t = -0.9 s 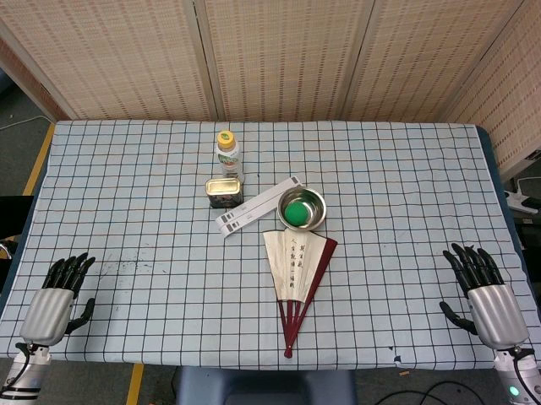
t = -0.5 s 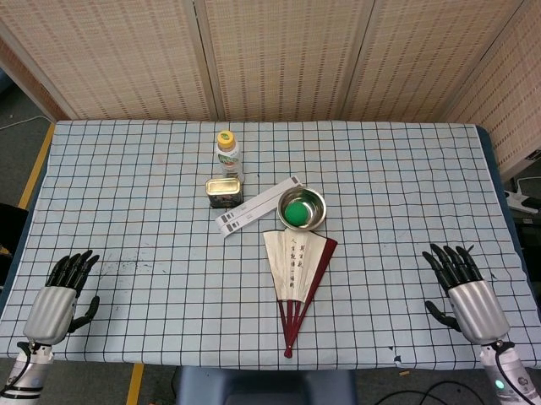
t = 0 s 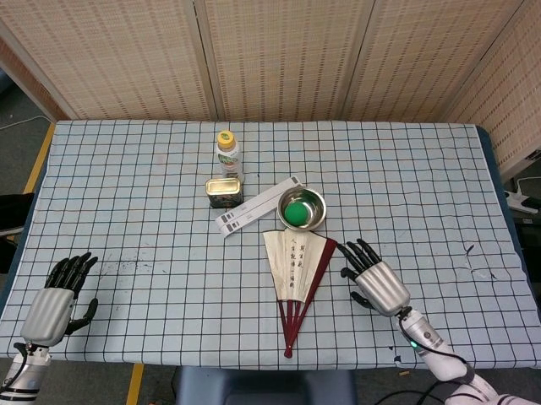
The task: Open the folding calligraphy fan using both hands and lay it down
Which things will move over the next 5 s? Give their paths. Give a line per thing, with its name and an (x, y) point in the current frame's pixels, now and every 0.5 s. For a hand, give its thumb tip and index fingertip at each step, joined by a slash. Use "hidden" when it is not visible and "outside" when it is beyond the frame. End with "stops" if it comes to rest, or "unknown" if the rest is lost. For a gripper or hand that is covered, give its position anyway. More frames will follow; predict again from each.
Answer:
folding calligraphy fan: (298, 274) (298, 274) (297, 274) (292, 273) (280, 281) (250, 272) (213, 269) (198, 265) (197, 256) (211, 248) (213, 258)
left robot hand: (95, 299)/(97, 257) (93, 301)/(95, 260) (92, 301)/(95, 261) (91, 298)/(94, 259) (110, 299)/(115, 264) (154, 293)/(153, 253) (184, 289)/(179, 248) (195, 282)/(189, 245) (177, 269)/(175, 247) (151, 256)/(147, 245) (133, 256)/(136, 250)
right robot hand: (352, 293)/(342, 273) (324, 293)/(311, 276) (312, 289)/(302, 274) (306, 286)/(296, 273) (290, 282)/(282, 268) (261, 265)/(254, 250) (224, 257)/(220, 245) (211, 253)/(209, 241) (215, 249)/(214, 238) (235, 241)/(233, 231) (269, 255)/(269, 245)

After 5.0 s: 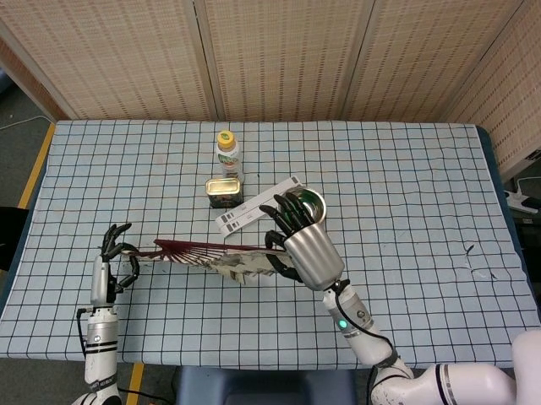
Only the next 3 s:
folding calligraphy fan: (213, 258) (213, 258) (214, 252) (212, 262) (204, 276) (194, 294) (198, 290)
left robot hand: (133, 256)/(136, 250) (134, 248)/(139, 241) (141, 260)/(132, 235) (139, 280)/(128, 247) (124, 298)/(119, 259) (117, 312)/(123, 271) (113, 307)/(126, 268)
right robot hand: (269, 255)/(269, 245) (274, 256)/(272, 246) (273, 271)/(264, 259) (289, 281)/(269, 260) (319, 290)/(292, 260) (345, 299)/(316, 264) (359, 299)/(332, 260)

